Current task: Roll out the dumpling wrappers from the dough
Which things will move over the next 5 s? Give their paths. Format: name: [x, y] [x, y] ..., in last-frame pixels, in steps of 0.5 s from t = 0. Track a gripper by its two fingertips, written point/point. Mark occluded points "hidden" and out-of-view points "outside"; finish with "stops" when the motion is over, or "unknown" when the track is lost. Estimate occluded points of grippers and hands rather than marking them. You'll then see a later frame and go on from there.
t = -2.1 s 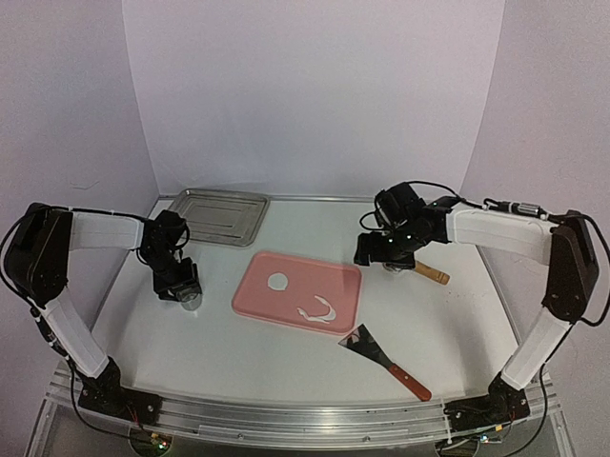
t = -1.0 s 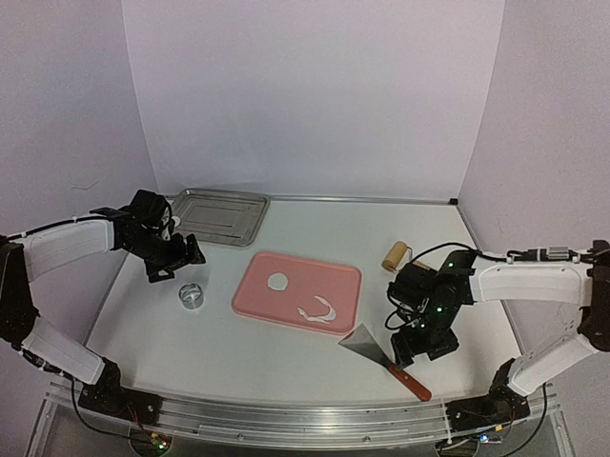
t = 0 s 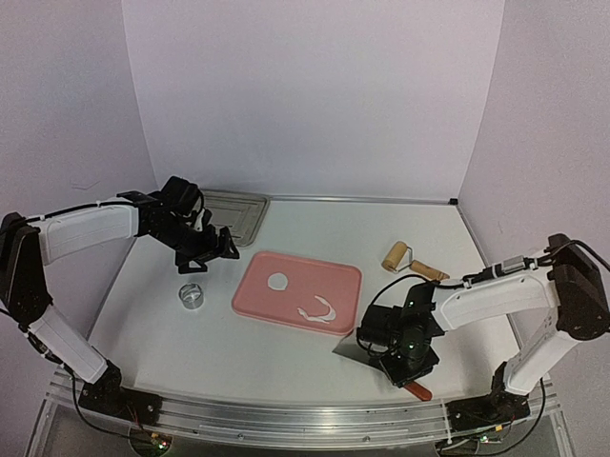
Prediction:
metal scraper with wooden handle: [377, 363] [377, 363] [377, 361] [374, 357] [341, 320] [330, 309] [321, 300] [306, 263] [300, 220] [297, 208] [294, 204]
left gripper: [206, 270]/[238, 257] [206, 271]/[239, 258] [213, 277]/[245, 264] [225, 283]/[253, 267] [266, 297]/[290, 273] [289, 297]/[300, 282] [294, 276]/[297, 271] [274, 245]/[275, 240] [259, 207]/[261, 202] [256, 198]/[257, 194] [254, 200]/[255, 195]
right gripper: [396, 386]/[410, 377] [395, 388]/[408, 378] [393, 385]/[403, 379] [389, 374]/[397, 368] [359, 340]/[367, 335] [345, 327]/[353, 320] [334, 318]/[342, 312] [323, 281]/[328, 271] [342, 231]/[325, 208] [333, 228]/[321, 205] [325, 214]/[322, 203]

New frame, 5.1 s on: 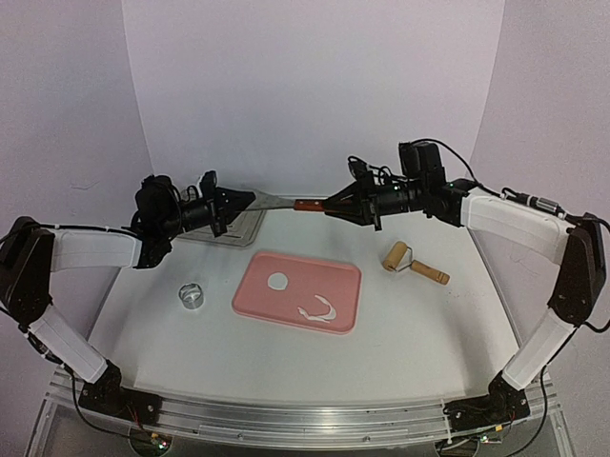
metal scraper with wooden handle: [294, 204] [306, 227] [319, 252] [329, 275] [323, 281] [318, 285] [314, 284] [305, 280] [294, 275] [288, 273] [286, 273]
round white dough wrapper: [277, 282] [277, 282] [277, 282] [277, 282] [277, 282] [277, 282] [275, 280] [267, 275] [259, 271] stops
left gripper: [254, 200]/[254, 195] [247, 228]/[254, 223] [239, 258]/[253, 252] [233, 284]/[252, 278] [236, 285]/[247, 282] [238, 287]/[244, 285] stops
right gripper: [324, 212]/[322, 203] [334, 232]/[330, 223] [344, 252]/[339, 246] [353, 271]/[347, 266] [351, 278]/[345, 272] [348, 284]/[343, 277] [346, 285]/[340, 279] [337, 284]/[332, 276] [326, 280]/[322, 273] [320, 277]/[316, 271] [316, 279]/[313, 273]

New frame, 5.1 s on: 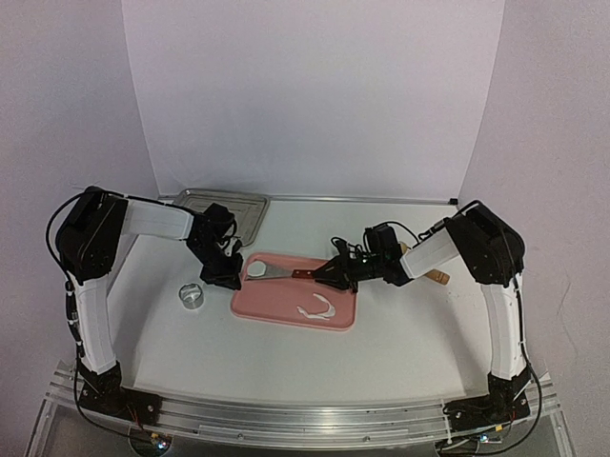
metal scraper with wooden handle: [285, 273] [288, 274] [289, 261] [287, 233] [286, 214] [281, 209] [272, 216] [265, 218] [270, 213] [282, 207] [308, 196]
round white dough wrapper: [256, 269] [259, 271] [261, 259] [259, 229] [260, 210] [257, 206] [250, 215] [246, 220] [251, 221] stops
left gripper: [235, 289]/[241, 288] [224, 284]/[238, 281] [207, 263]/[229, 256] [195, 252]/[217, 240] [194, 252]/[214, 240] [195, 253]/[216, 241] [195, 254]/[216, 243] [194, 258]/[215, 247] [192, 263]/[213, 251] [185, 258]/[208, 246] [174, 246]/[201, 232]
right gripper: [315, 280]/[312, 273] [318, 280]/[315, 273] [319, 266]/[316, 260] [315, 241]/[312, 234] [310, 223]/[307, 217] [301, 216]/[298, 211] [289, 220]/[286, 215] [278, 222]/[276, 216] [279, 220]/[276, 213] [286, 213]/[283, 206] [312, 200]/[310, 194]

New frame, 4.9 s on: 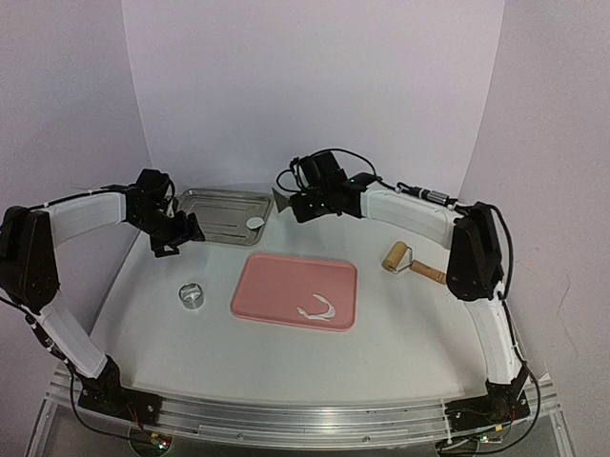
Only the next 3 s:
metal scraper with wooden handle: [293, 202] [338, 203] [355, 229] [356, 239] [354, 243] stops
left gripper: [178, 252]/[204, 239] [165, 242]/[195, 228] [161, 250]/[190, 235] [159, 252]/[188, 237] [158, 253]/[187, 238] [155, 254]/[184, 238] [149, 254]/[180, 239]
right gripper: [293, 207]/[290, 200] [349, 205]/[347, 199] [372, 234]/[368, 226] [381, 253]/[368, 240] [389, 259]/[364, 244] [408, 251]/[379, 240] [426, 234]/[396, 227]

